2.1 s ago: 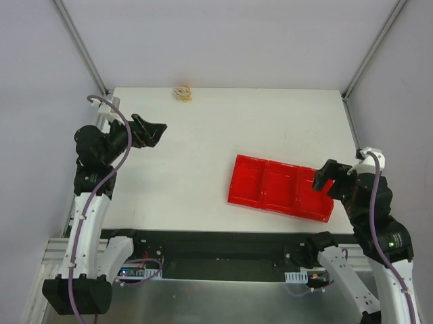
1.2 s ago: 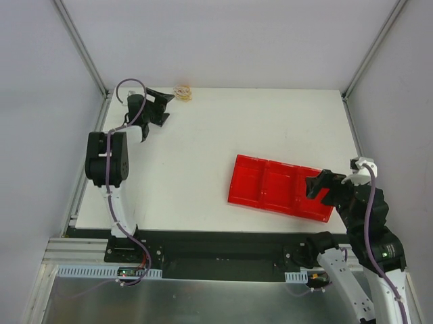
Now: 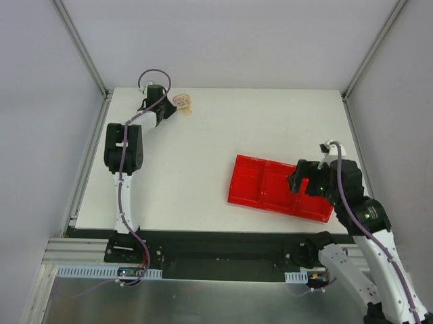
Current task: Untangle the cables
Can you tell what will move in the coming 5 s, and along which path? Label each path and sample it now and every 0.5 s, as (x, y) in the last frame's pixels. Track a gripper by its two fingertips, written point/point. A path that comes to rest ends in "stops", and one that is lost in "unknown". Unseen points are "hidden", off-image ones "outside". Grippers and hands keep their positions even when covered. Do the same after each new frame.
tangled cable bundle: (182, 103) (187, 150) (189, 193) (188, 197) (188, 197) (188, 197) (188, 196) (193, 194) (197, 196) (198, 196) (194, 190)
yellow cable: (183, 104) (189, 150) (189, 195) (187, 199) (187, 199) (187, 199) (188, 198) (192, 192) (194, 187) (194, 174) (230, 160)
white cable: (181, 101) (187, 148) (190, 191) (189, 194) (189, 194) (189, 194) (189, 194) (194, 191) (198, 193) (199, 194) (195, 187)
robot's left gripper: (176, 108)/(176, 108) (179, 135)/(179, 135) (180, 167)/(190, 165) (169, 157)/(178, 155) (173, 160)/(179, 158) (174, 161)/(181, 159) (181, 167)/(189, 165) (179, 172)/(189, 170) (181, 196)/(191, 192) (191, 198)/(201, 192) (186, 195)/(197, 188)
robot's right gripper: (288, 178)/(312, 178) (229, 193)/(249, 186) (202, 195)/(219, 187) (188, 188)/(199, 186) (183, 192)/(189, 192) (186, 192)/(191, 193) (190, 191)/(190, 191) (189, 177)/(189, 177) (191, 165)/(191, 165) (184, 138)/(184, 138) (255, 122)/(255, 122)

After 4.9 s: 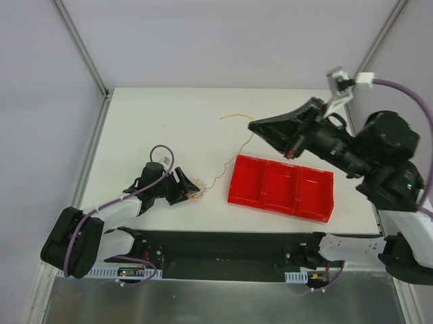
tangled cable bundle: (196, 190) (181, 189) (189, 189) stops
yellow cable: (227, 161) (249, 154) (252, 141) (261, 147) (287, 114) (305, 132) (257, 139) (249, 118) (270, 133) (258, 132) (254, 152)
white cable: (197, 188) (183, 186) (190, 185) stops
robot's left gripper: (187, 196)/(198, 188) (169, 191)/(179, 183) (163, 193)/(176, 183) (180, 192)/(197, 185) (173, 188)/(191, 179) (167, 161)/(186, 153) (164, 115)/(183, 109) (173, 127)/(192, 122) stops
robot's right gripper: (249, 122)/(249, 122) (303, 107)/(303, 107) (309, 79)/(309, 79) (302, 92)/(302, 92) (368, 57)/(368, 57) (314, 67)/(314, 67) (284, 92)/(284, 92) (275, 65)/(275, 65) (271, 84)/(271, 84) (269, 83)/(269, 83) (268, 114)/(268, 114)

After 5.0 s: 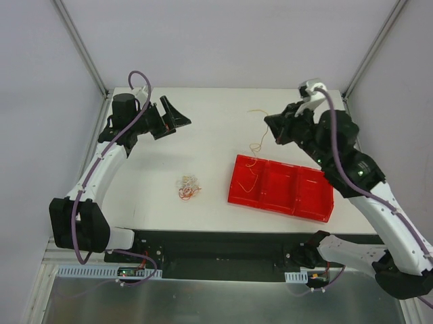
yellow cable: (254, 154) (245, 172) (245, 177) stops
white cable: (188, 184) (188, 184) (188, 184) (188, 184) (188, 184) (188, 184) (188, 184) (188, 184) (189, 184) (192, 186) (189, 164)
robot's left gripper: (176, 129)/(190, 120) (178, 130)/(191, 121) (180, 131)/(192, 121) (181, 132)/(193, 123) (184, 135)/(198, 129) (178, 160)/(194, 159) (178, 187)/(190, 185) (164, 176)/(176, 174) (163, 177)/(180, 174) (180, 187)/(193, 180) (177, 194)/(190, 186)
robot's right gripper: (267, 117)/(267, 117) (251, 172)/(251, 172) (254, 176)/(254, 176) (246, 174)/(246, 174) (246, 177)/(256, 176) (219, 176)/(233, 172) (192, 187)/(201, 185) (192, 182)/(195, 182) (191, 184)/(191, 184) (193, 180)/(193, 180) (180, 122)/(180, 122)

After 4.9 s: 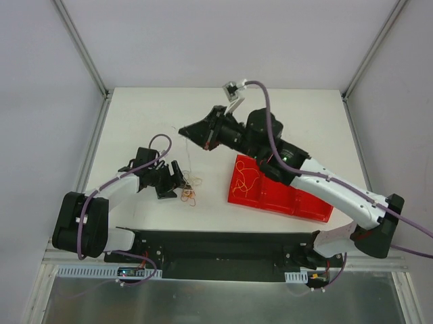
tangled cable bundle: (189, 189) (190, 187) (196, 182) stops
white cable: (189, 169) (201, 133) (258, 99) (260, 143) (281, 167) (283, 176) (279, 186) (278, 193) stops
robot's left gripper: (177, 194)/(191, 187) (176, 193)/(190, 184) (168, 189)/(181, 176) (156, 144)/(173, 136) (171, 125)/(187, 119) (176, 137)/(190, 130) (179, 138)/(192, 131) (184, 141)/(196, 134) stops
robot's right gripper: (180, 130)/(180, 130) (200, 62)/(200, 62) (286, 45)/(286, 45) (274, 116)/(274, 116) (289, 128)/(289, 128) (286, 147)/(286, 147) (278, 181)/(278, 181) (269, 190)/(280, 191) (255, 183)/(273, 181) (202, 184)/(212, 176) (205, 181)/(211, 175)

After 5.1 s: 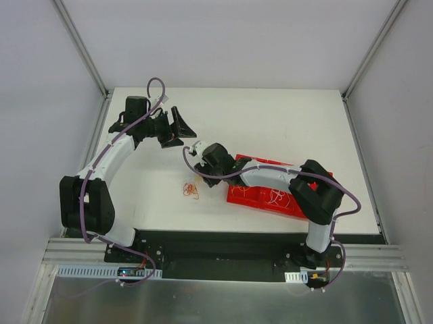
tangled cable bundle: (198, 182) (200, 178) (202, 165) (195, 145) (190, 134) (177, 144) (191, 136) (182, 128) (159, 132) (166, 166) (169, 160)
robot's left gripper: (184, 142)/(196, 134) (186, 145)/(198, 136) (192, 143)/(202, 139) (195, 135)/(206, 139) (189, 150)/(196, 148) (175, 147)/(184, 141) (165, 147)/(178, 148) (188, 165)/(201, 158) (172, 163)/(184, 153) (159, 160)/(173, 159) (161, 158)/(176, 154)
robot's right gripper: (205, 179)/(210, 174) (211, 174)/(211, 174) (211, 148)/(211, 148) (196, 130)/(196, 130) (177, 104)/(177, 104) (182, 98)/(182, 98) (183, 114)/(183, 114) (179, 111)/(179, 111) (174, 81)/(174, 81) (167, 110)/(167, 110) (167, 109)/(167, 109)

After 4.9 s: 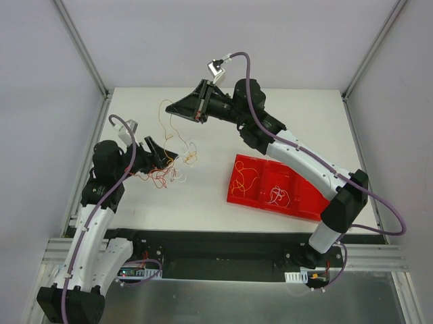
tangled cable bundle: (169, 163) (170, 150) (172, 157) (176, 166) (180, 167) (183, 162) (181, 165) stops
robot's left gripper: (165, 156)/(177, 154) (153, 169)/(172, 157) (139, 165)/(159, 155) (137, 159)/(159, 153) (168, 168)/(178, 165) (174, 167)/(180, 162) (179, 165)/(181, 163) (175, 160)/(178, 158) (181, 165)/(184, 163) stops
robot's right gripper: (167, 109)/(167, 109) (167, 105)/(167, 105) (178, 124)/(178, 124) (188, 152)/(188, 152) (181, 137)/(181, 137) (180, 136)/(180, 136) (177, 138)/(177, 138) (176, 138)/(176, 138) stops

